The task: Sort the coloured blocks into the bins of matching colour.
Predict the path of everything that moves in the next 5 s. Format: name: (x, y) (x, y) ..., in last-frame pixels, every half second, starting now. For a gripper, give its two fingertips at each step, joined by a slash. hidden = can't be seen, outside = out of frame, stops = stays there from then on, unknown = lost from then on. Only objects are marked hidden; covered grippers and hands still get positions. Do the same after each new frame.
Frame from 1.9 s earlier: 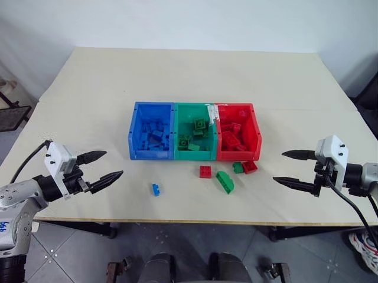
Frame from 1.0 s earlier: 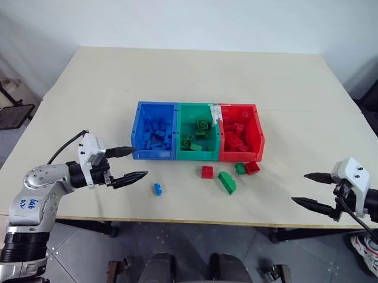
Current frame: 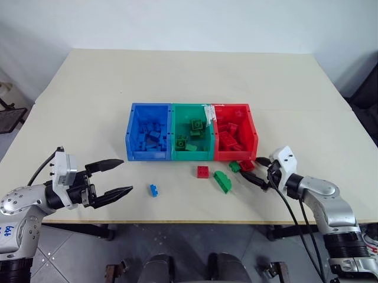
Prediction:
red square block: (246, 166) (258, 172) (265, 139) (229, 126) stops
long curved green block: (225, 182) (225, 182) (225, 182) (225, 182) (225, 182) (225, 182) (225, 182) (229, 173) (201, 134) (189, 133) (188, 136)
left gripper: (124, 161)/(133, 187) (128, 154)/(137, 180) (128, 154)/(137, 179) (130, 151)/(140, 176) (128, 154)/(136, 179) (126, 159)/(133, 185) (119, 165)/(127, 192) (119, 163)/(128, 190) (119, 161)/(130, 187) (119, 162)/(130, 188) (118, 156)/(129, 181)
right gripper: (254, 159)/(240, 171) (260, 170)/(252, 177) (268, 139)/(258, 146) (247, 121)/(230, 138) (285, 162)/(272, 182) (258, 171)/(247, 193) (230, 172)/(221, 193) (229, 164)/(224, 176) (203, 126)/(198, 136) (208, 118)/(200, 137) (257, 155)/(250, 175)

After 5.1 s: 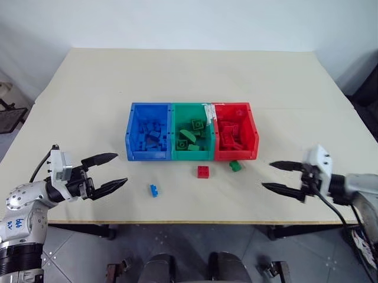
small green block: (236, 166) (236, 166) (236, 168) (241, 176) (216, 148) (201, 141) stops
red square block: (204, 172) (204, 172) (204, 172) (204, 172) (204, 172) (204, 172) (204, 172) (204, 172) (204, 172) (201, 172) (212, 162)
left gripper: (118, 154)/(128, 179) (120, 159)/(129, 185) (116, 163)/(124, 191) (114, 166)/(121, 194) (116, 164)/(124, 192) (115, 169)/(125, 196) (120, 163)/(129, 190) stops
right gripper: (269, 164)/(262, 184) (254, 165)/(244, 181) (242, 166)/(231, 177) (243, 174)/(236, 181) (219, 145)/(213, 152) (202, 125)/(194, 145) (240, 156)/(235, 180) (245, 169)/(239, 191) (214, 165)/(208, 186) (203, 166)/(199, 180) (216, 158)/(211, 170)

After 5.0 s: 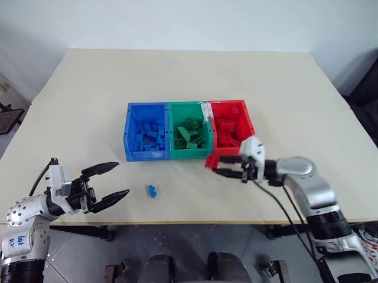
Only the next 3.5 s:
red square block: (225, 126) (225, 126) (225, 126) (225, 126) (228, 125) (228, 125) (228, 125) (233, 126)
long curved green block: (184, 134) (184, 134) (184, 134) (184, 134) (188, 133) (188, 133) (188, 133) (193, 133)
small green block: (198, 141) (198, 141) (198, 141) (198, 141) (203, 140) (203, 140) (203, 140) (207, 141)
red square block: (212, 162) (231, 133) (235, 133) (236, 133) (240, 134) (240, 134) (240, 134) (245, 135)
small blue block: (155, 190) (155, 190) (155, 190) (155, 190) (155, 190) (155, 190) (164, 176) (152, 131)
left gripper: (119, 163)/(130, 190) (124, 162)/(133, 189) (120, 173)/(131, 199) (112, 187)/(127, 213) (136, 185)/(153, 208) (153, 182)/(167, 200) (161, 172)/(169, 181) (149, 124)/(161, 135)
right gripper: (216, 158)/(211, 170) (235, 120)/(224, 139) (245, 124)/(237, 146) (254, 140)/(252, 165) (254, 146)/(255, 172) (257, 150)/(258, 176) stops

